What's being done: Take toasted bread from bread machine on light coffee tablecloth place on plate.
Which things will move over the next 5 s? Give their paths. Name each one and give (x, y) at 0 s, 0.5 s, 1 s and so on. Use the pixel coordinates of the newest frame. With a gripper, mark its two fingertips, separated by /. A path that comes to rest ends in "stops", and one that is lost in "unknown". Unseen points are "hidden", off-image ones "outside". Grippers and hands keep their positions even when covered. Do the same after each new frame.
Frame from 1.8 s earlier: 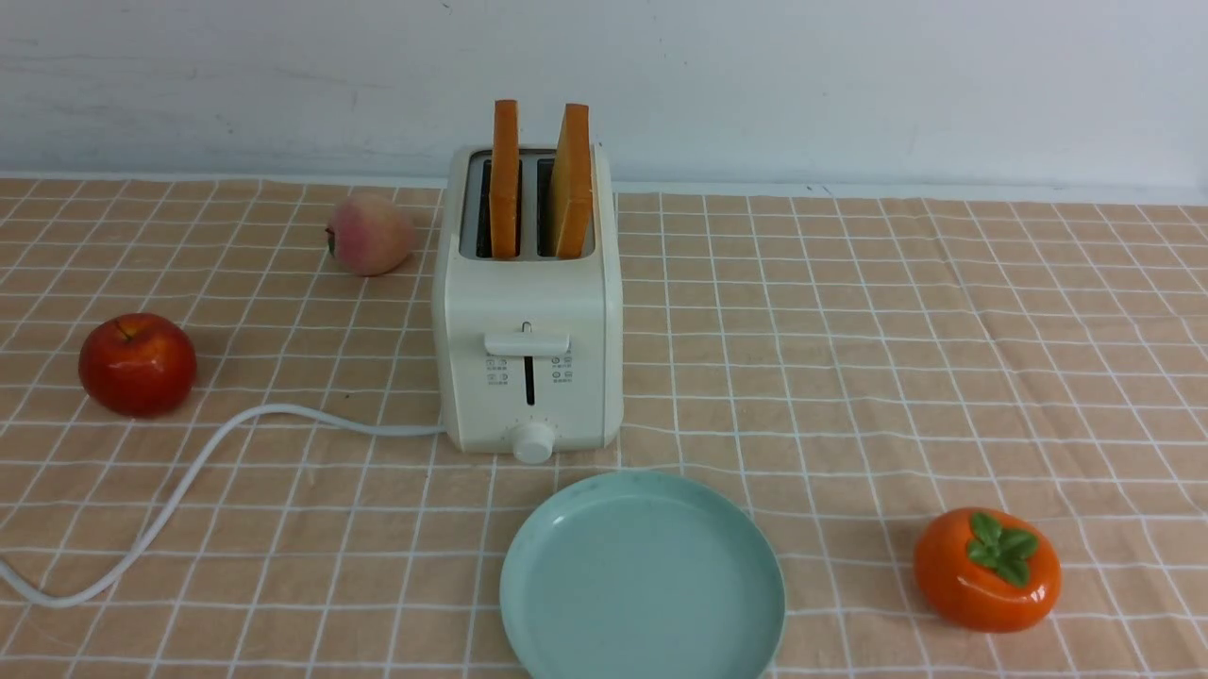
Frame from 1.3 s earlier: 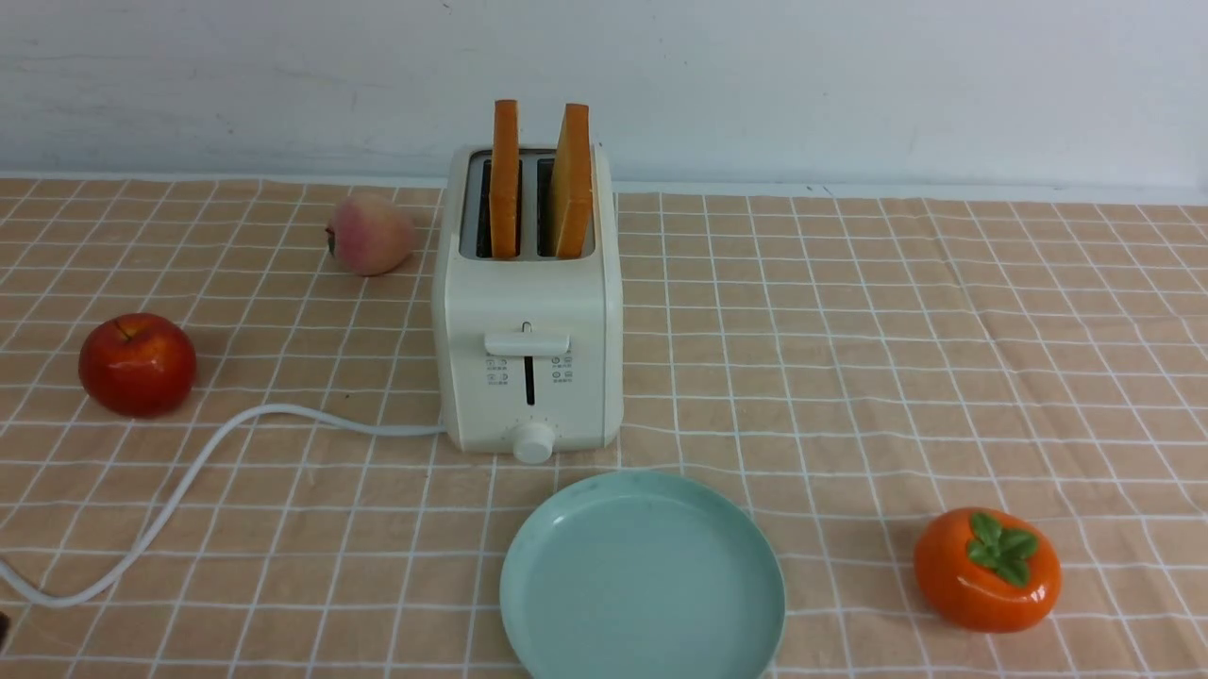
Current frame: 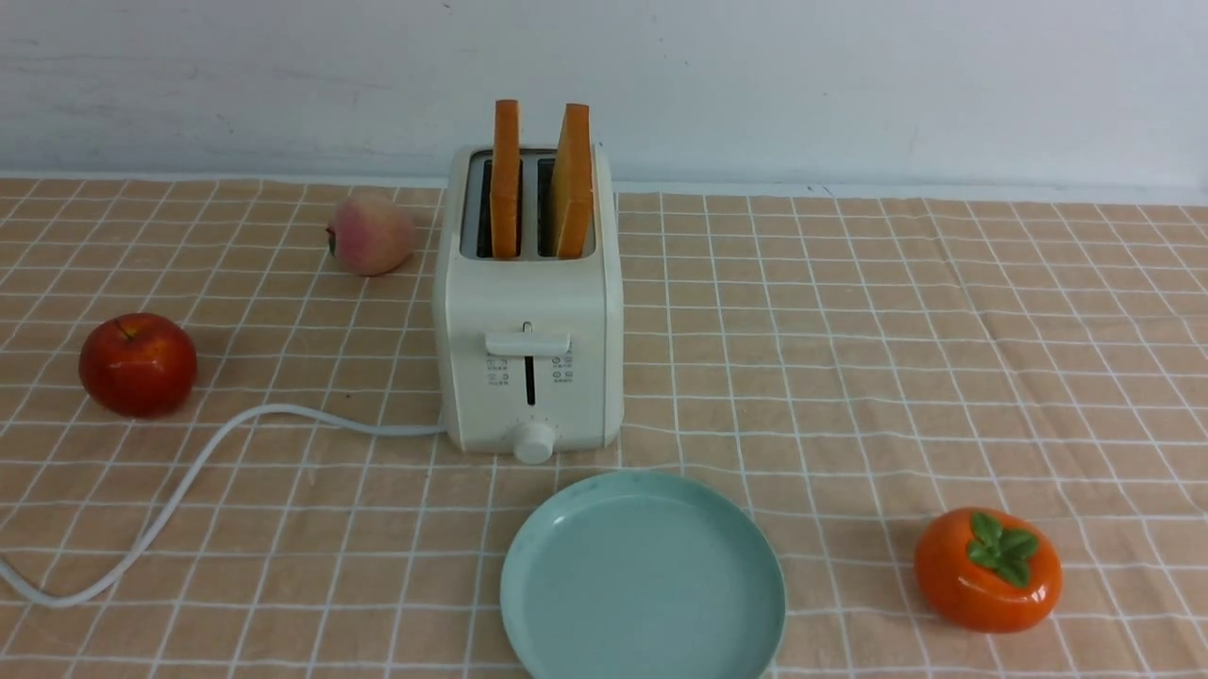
toasted bread slice: (572, 196) (572, 196) (572, 196) (572, 196) (574, 187) (701, 141) (706, 390) (667, 475) (629, 559) (613, 592) (613, 592)
light blue plate: (644, 583) (644, 583) (644, 583) (644, 583) (644, 583) (644, 583) (644, 583) (627, 584) (611, 586) stops
robot's left gripper: outside outside/(7, 413) (29, 512)/(83, 489) (45, 569)/(101, 550) (57, 586)/(113, 567) (54, 592)/(111, 573) (51, 605)/(108, 586) (52, 605)/(108, 587) (155, 567)/(206, 555) (384, 161)/(470, 149) (485, 203)/(546, 208)
robot's right gripper: outside (1104, 342)/(1149, 354) (666, 212)/(703, 214) (567, 184)/(620, 188) (575, 197)/(591, 198) outside (734, 364)/(752, 363) (606, 565)/(631, 566) (762, 532)/(845, 484) (896, 328)/(983, 302) (916, 360)/(1003, 334)

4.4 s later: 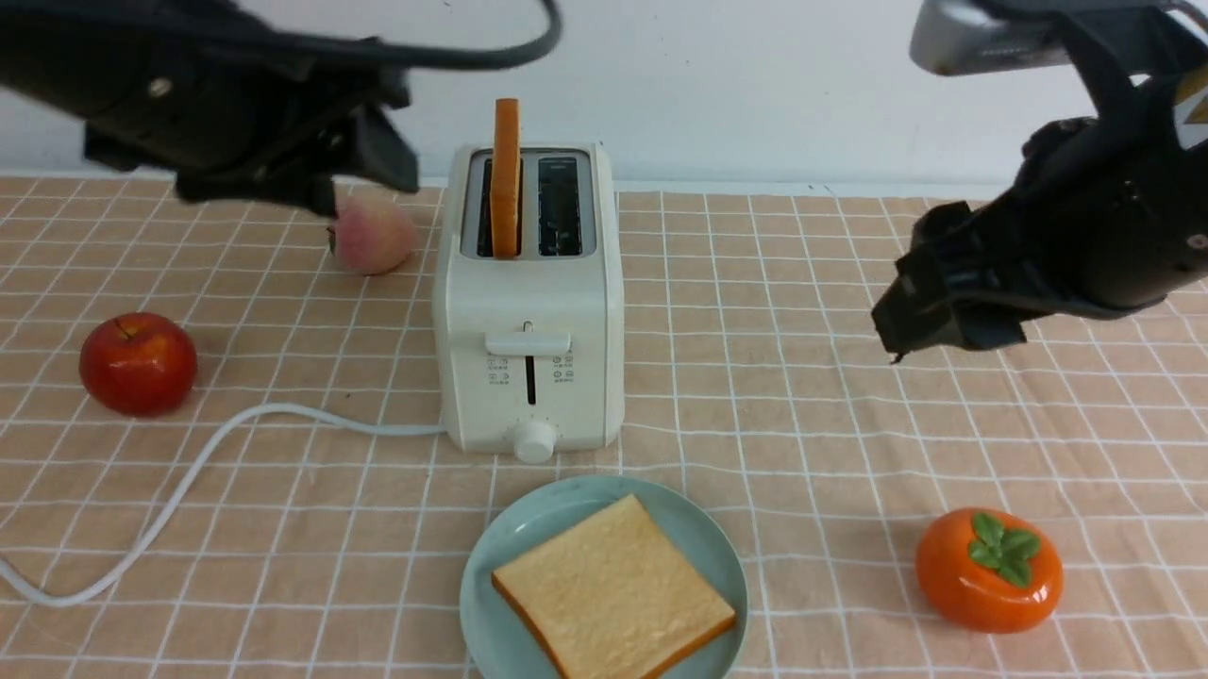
toasted bread slice: (506, 192) (506, 192) (491, 119) (528, 255) (565, 390) (602, 526) (588, 538) (574, 550) stops
robot's left gripper: (334, 194)/(410, 176) (474, 183)/(549, 187) (477, 77)/(496, 78) outside (566, 503)/(582, 493) (567, 541)/(600, 519) (502, 647)/outside (17, 650)/(17, 650) outside outside outside
robot's right gripper: (883, 331)/(969, 305) (907, 352)/(994, 326) (940, 365)/(1029, 337) outside outside outside stops

